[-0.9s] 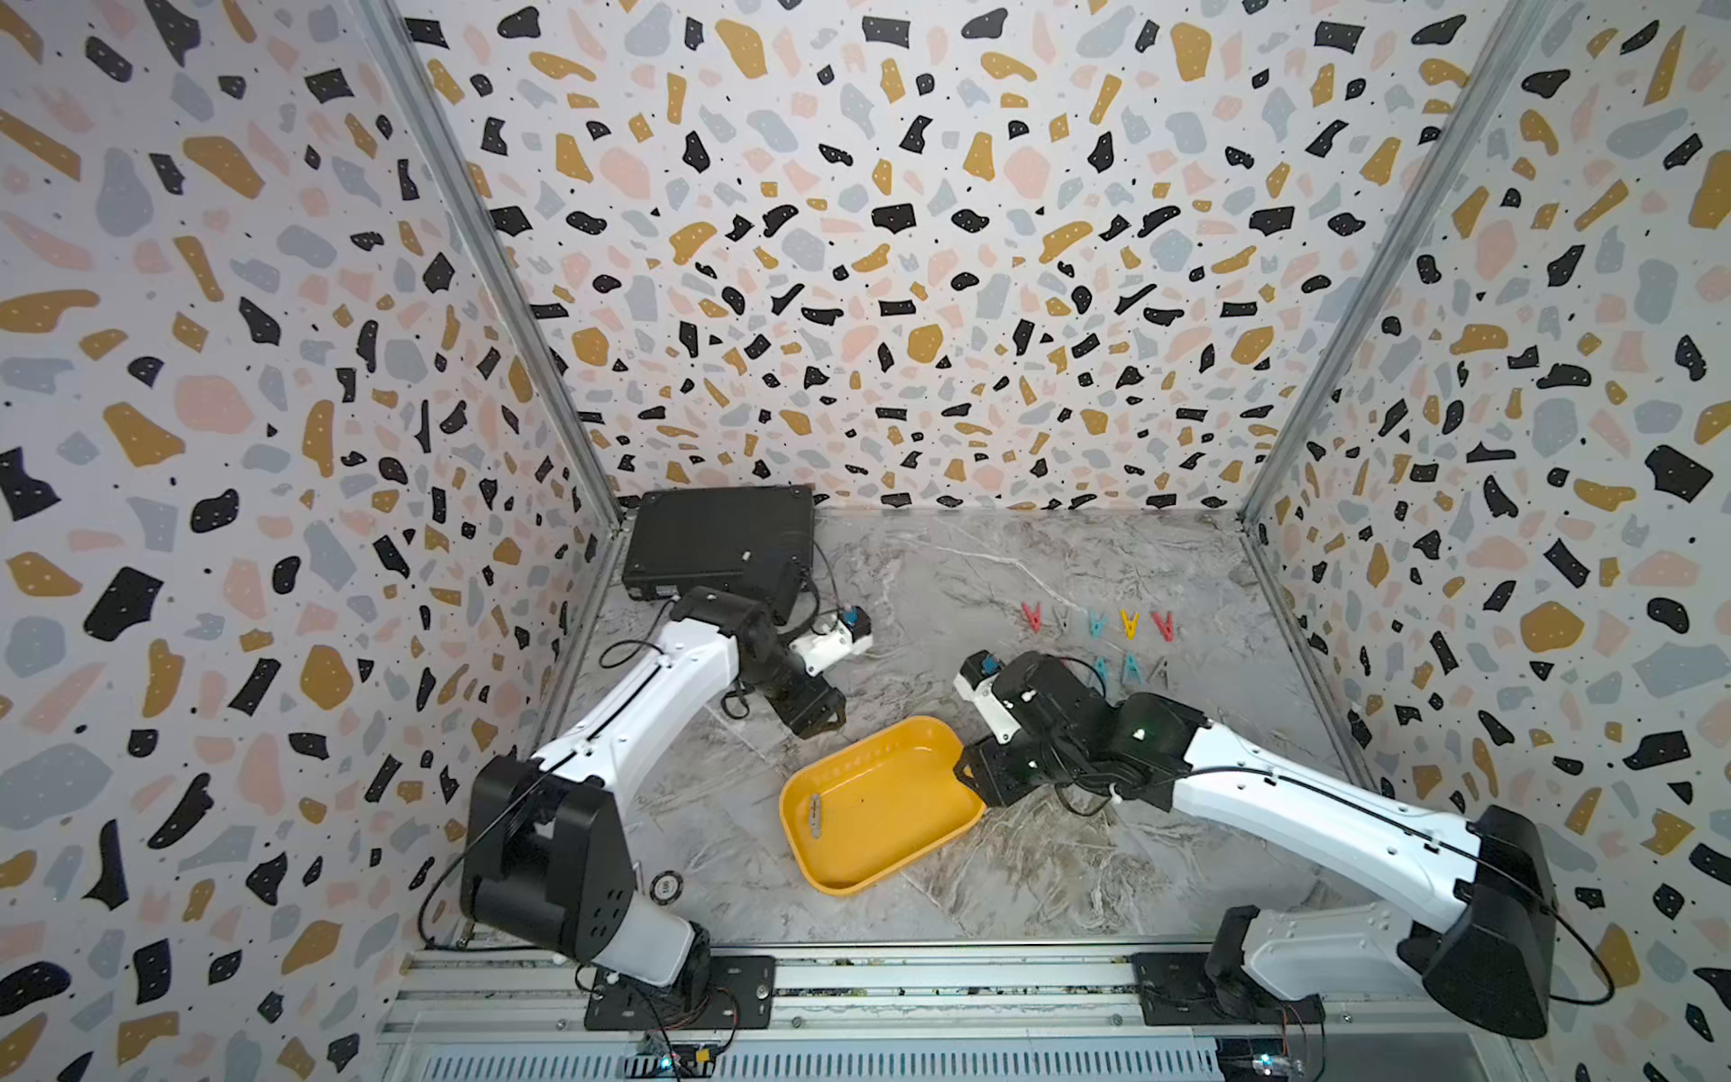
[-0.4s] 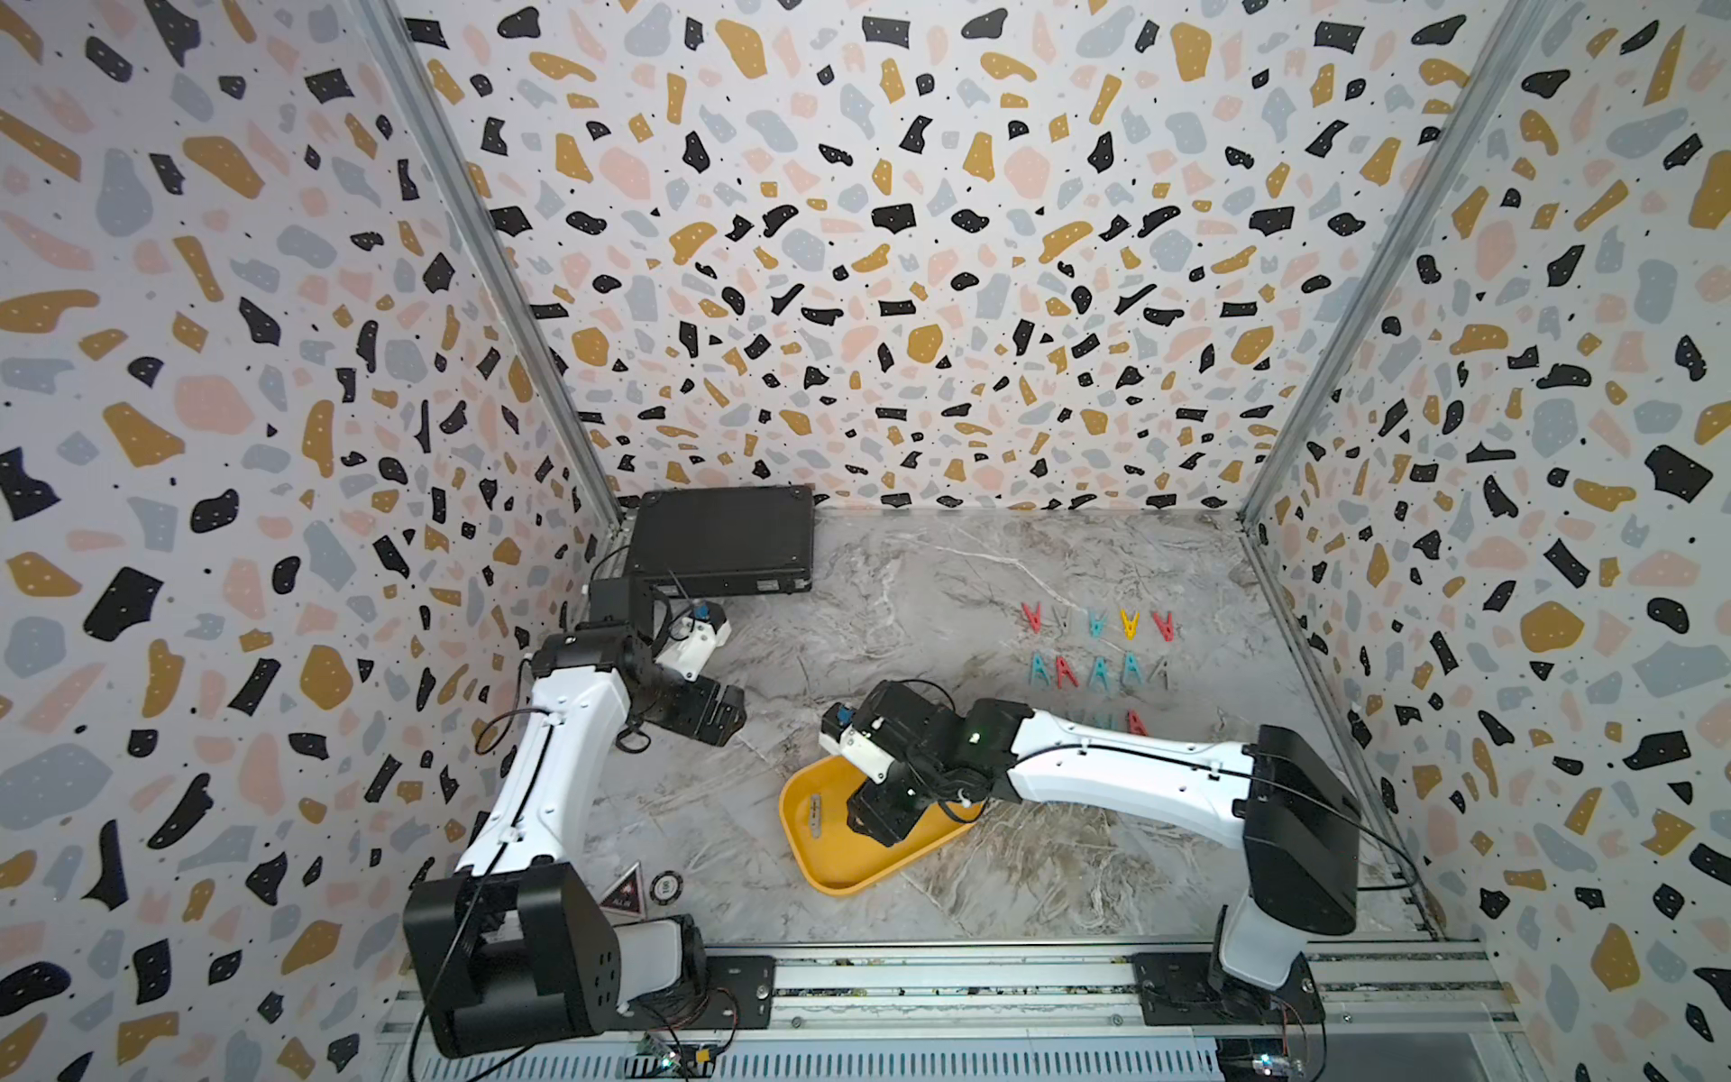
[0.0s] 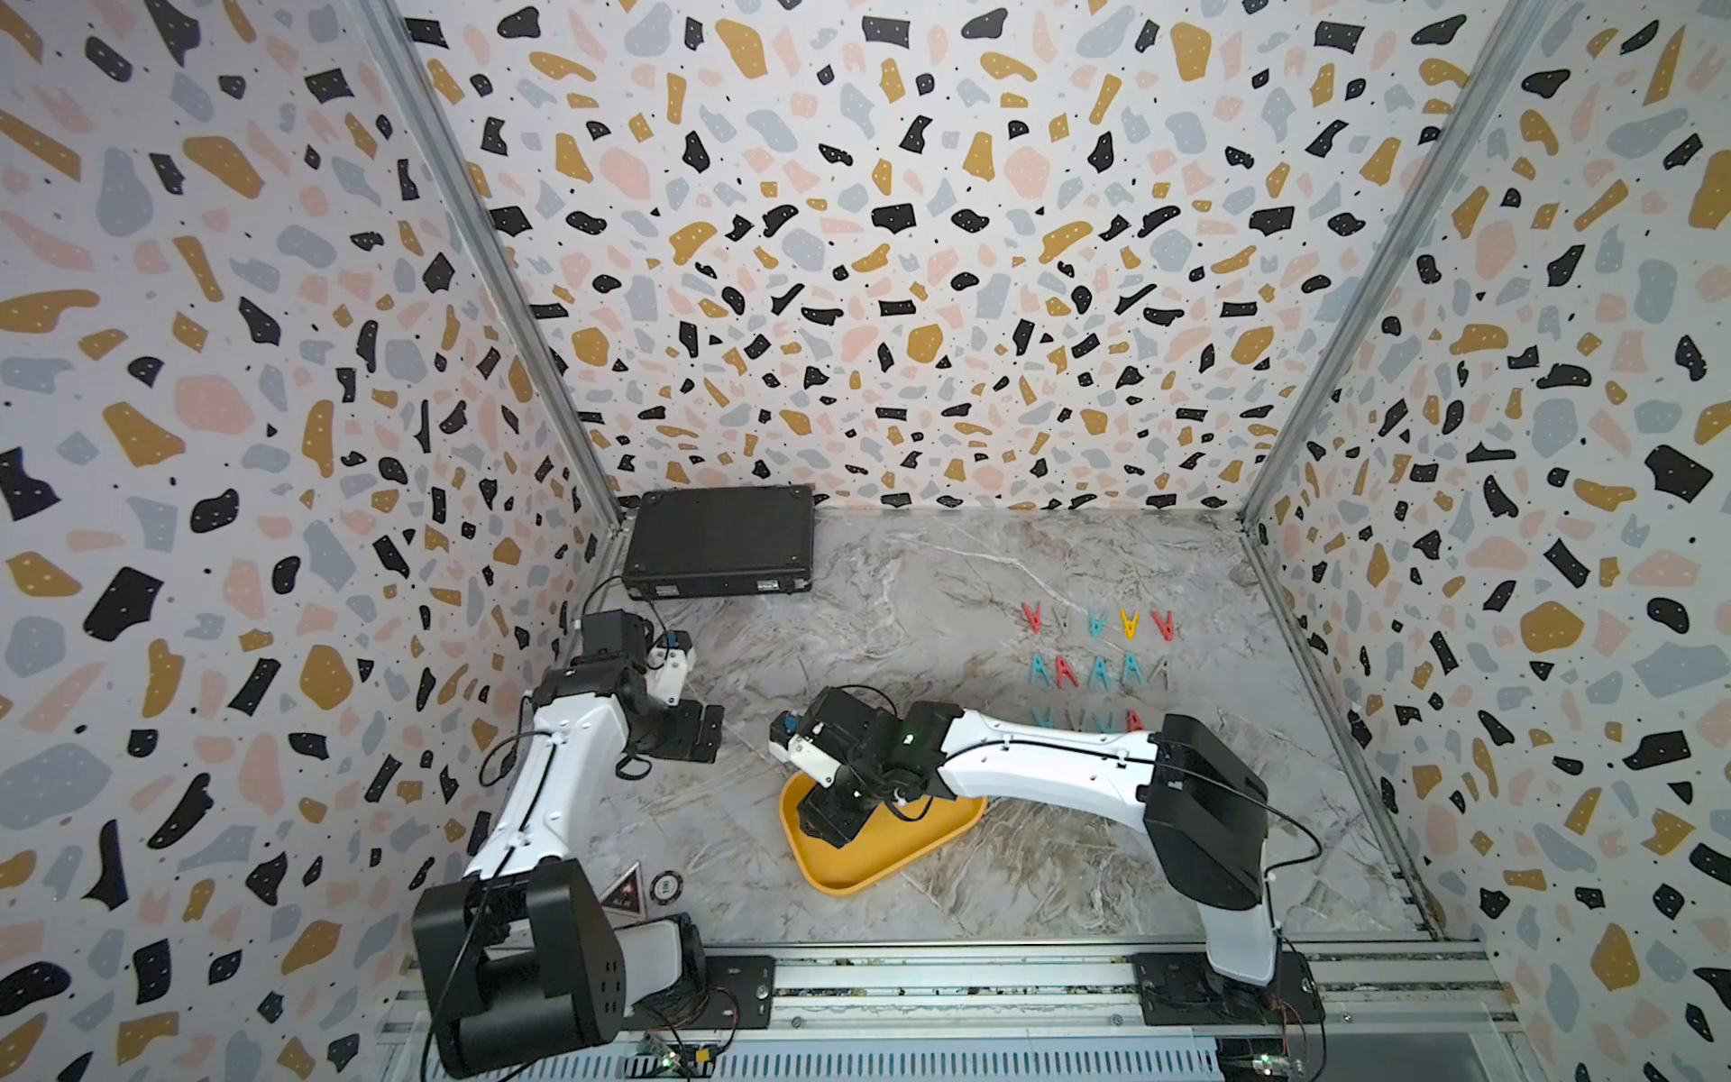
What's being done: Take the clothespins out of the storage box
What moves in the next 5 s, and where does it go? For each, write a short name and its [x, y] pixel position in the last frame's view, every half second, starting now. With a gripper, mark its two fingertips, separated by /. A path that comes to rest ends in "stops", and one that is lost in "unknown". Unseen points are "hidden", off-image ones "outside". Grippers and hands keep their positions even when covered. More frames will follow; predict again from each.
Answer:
right gripper: [803, 820]/[825, 839] [801, 815]/[820, 832] [806, 811]/[826, 829] [814, 808]/[834, 827] [821, 804]/[842, 825] [917, 785]/[940, 801] [1035, 762]/[1060, 771] [1152, 738]/[1179, 741] stops

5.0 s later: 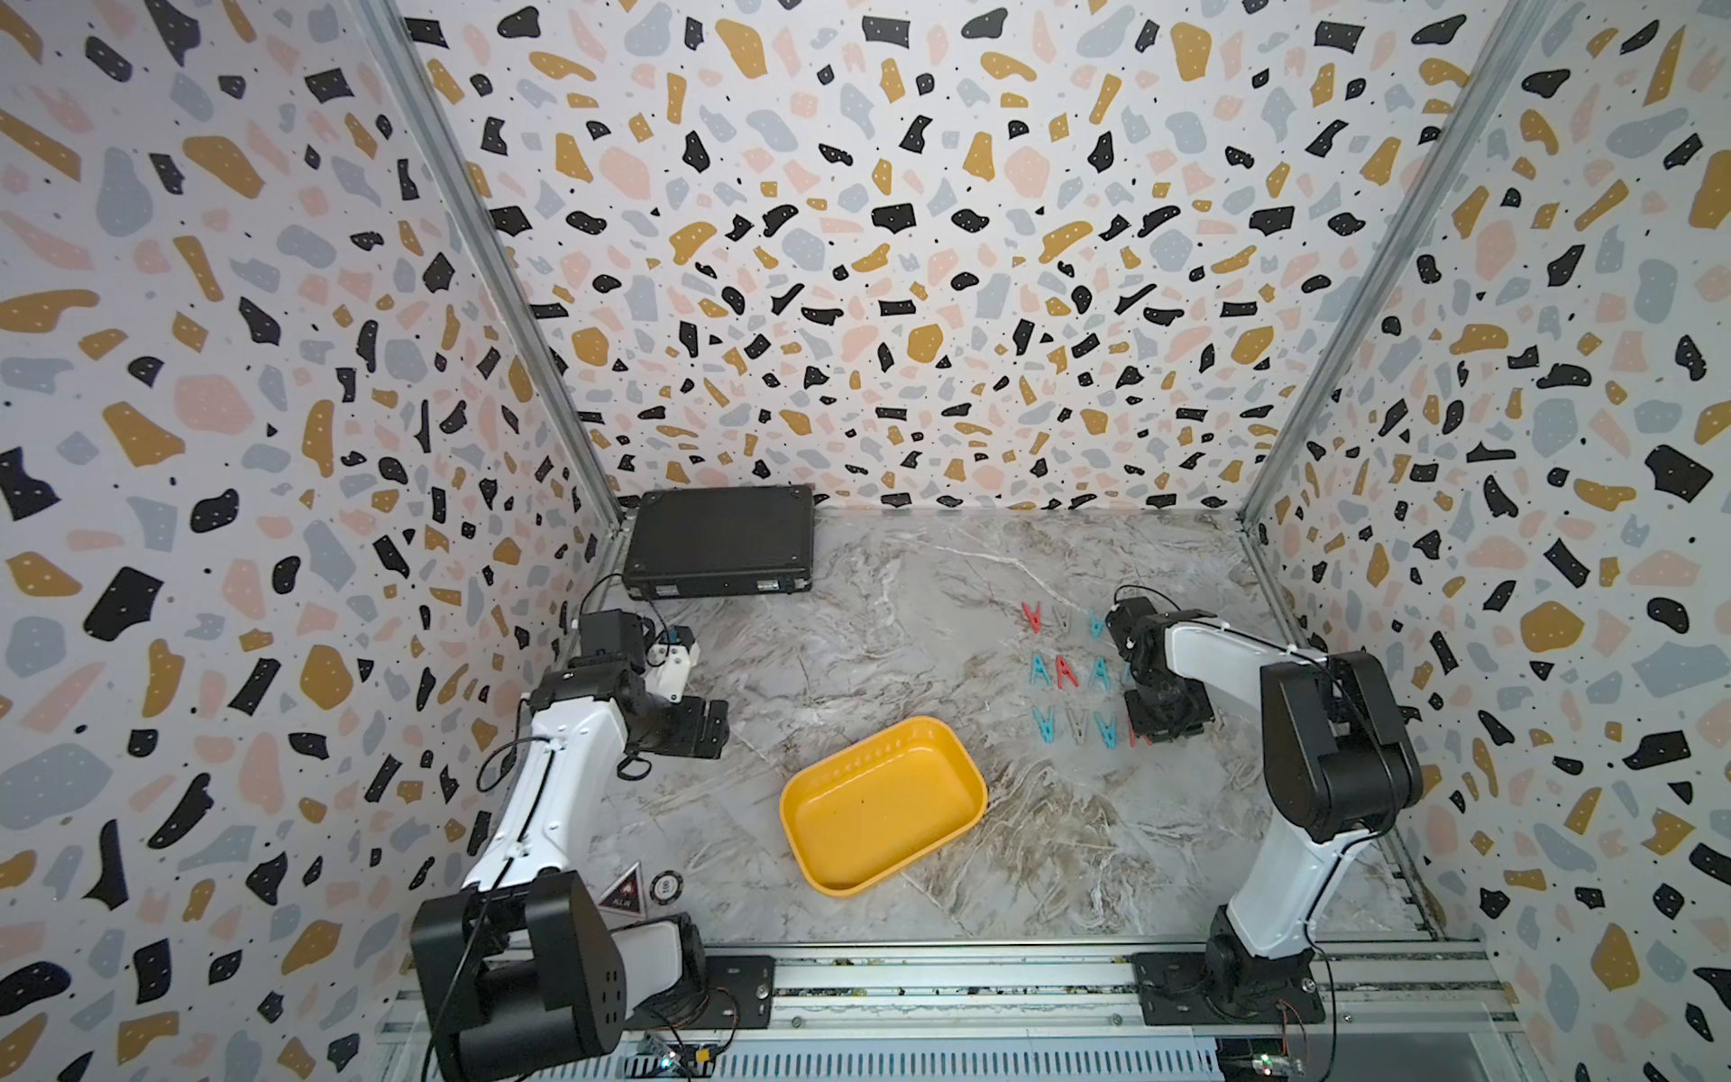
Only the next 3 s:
left gripper: [719, 755]/[728, 709] [719, 755]/[728, 709] [728, 752]/[736, 709] [742, 734]/[752, 690] [754, 738]/[764, 690] stops
right gripper: [1150, 733]/[1182, 730] [1144, 717]/[1174, 720] [1131, 676]/[1136, 701] [1122, 684]/[1128, 725] [1125, 696]/[1129, 746] stops

